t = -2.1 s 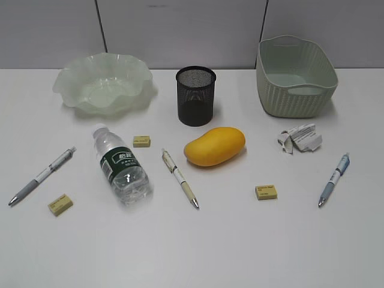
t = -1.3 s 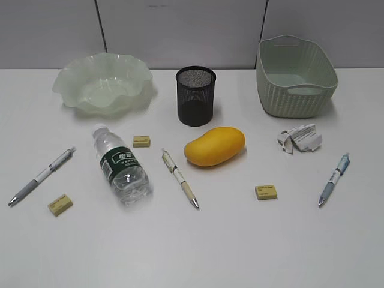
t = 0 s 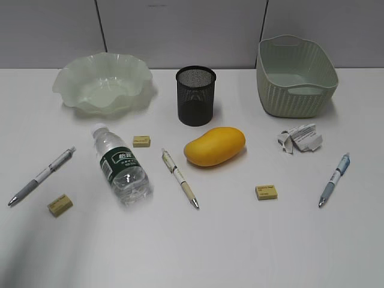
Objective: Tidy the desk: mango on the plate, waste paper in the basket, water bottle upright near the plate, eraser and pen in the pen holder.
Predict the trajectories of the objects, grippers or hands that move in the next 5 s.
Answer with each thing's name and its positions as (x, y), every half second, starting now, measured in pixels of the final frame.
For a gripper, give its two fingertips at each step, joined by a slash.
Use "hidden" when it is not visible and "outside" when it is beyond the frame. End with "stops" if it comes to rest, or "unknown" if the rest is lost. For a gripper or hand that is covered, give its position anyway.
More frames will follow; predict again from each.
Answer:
yellow mango: (215, 146) (215, 146) (215, 146) (215, 146) (215, 146) (215, 144) (215, 143) (210, 100) (193, 22) (90, 5) (87, 43)
robot's left gripper: outside (59, 65)/(93, 74) (134, 88)/(162, 104) (173, 117)/(199, 136) (189, 129)/(211, 149) (195, 139)/(216, 158) (200, 143)/(218, 158) (202, 122)/(222, 137) (171, 23)/(195, 35) outside/(93, 1) (77, 53)/(100, 54)

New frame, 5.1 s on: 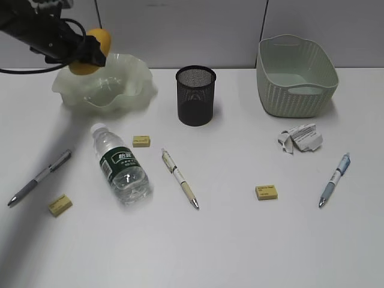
yellow mango: (90, 52) (98, 79) (104, 82) stops
robot's left gripper: (81, 63)/(103, 63) (88, 86)/(111, 85) (89, 74)/(112, 72) (71, 40)/(95, 41) (17, 33)/(46, 32) outside outside outside stops

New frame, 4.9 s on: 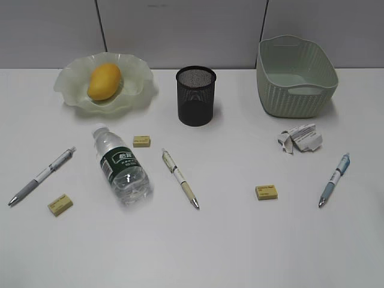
crumpled waste paper: (301, 139) (301, 139) (301, 139) (301, 139) (301, 140) (302, 142) (304, 144) (319, 95) (333, 32) (315, 34) hidden
robot's right gripper: outside (361, 118)/outside (320, 116)/(355, 132) (291, 123)/(321, 139) (285, 125)/(312, 142) (289, 131)/(303, 140) (293, 139)/(297, 141) (306, 92)/(310, 93) (320, 21)/(325, 22) (304, 14)/(308, 15) (285, 55)/(299, 55)

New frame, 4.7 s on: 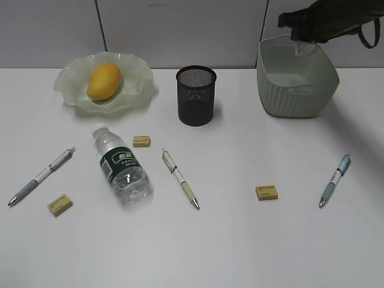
robot's right gripper: (294, 37)/(299, 38) (277, 50)/(306, 51) (290, 30)/(318, 31) (322, 20)/(355, 20) (357, 4)/outside outside outside outside stops

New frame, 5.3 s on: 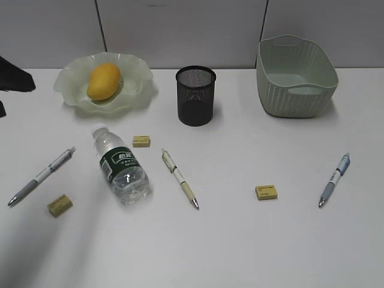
clear water bottle with green label: (121, 165) (121, 165) (121, 165) (121, 165) (121, 165) (121, 165) (120, 165) (118, 166) (97, 136) (28, 74) (3, 75)
robot's left gripper: (3, 108)/(29, 86) (75, 135)/(103, 119) (82, 141)/(110, 130) (87, 148)/(123, 134) (96, 164)/(129, 149) (103, 168)/(134, 153) (106, 165)/(135, 151) (109, 169)/(133, 157) (93, 152)/(121, 143) (13, 58)/(49, 53) outside/(3, 52)

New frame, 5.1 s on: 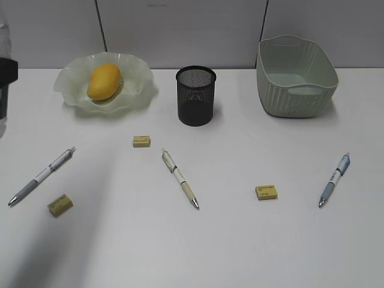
clear water bottle with green label: (1, 80) (1, 75) (17, 84) (27, 92) (37, 99) (41, 105) (38, 109) stops
robot's left gripper: outside/(7, 69) outside/(3, 59) (10, 82)/(34, 80) (29, 100)/(51, 99) (37, 100)/(59, 101) (38, 108)/(63, 109) (34, 119)/(62, 121) (20, 128)/(51, 129) outside/(11, 90) outside outside

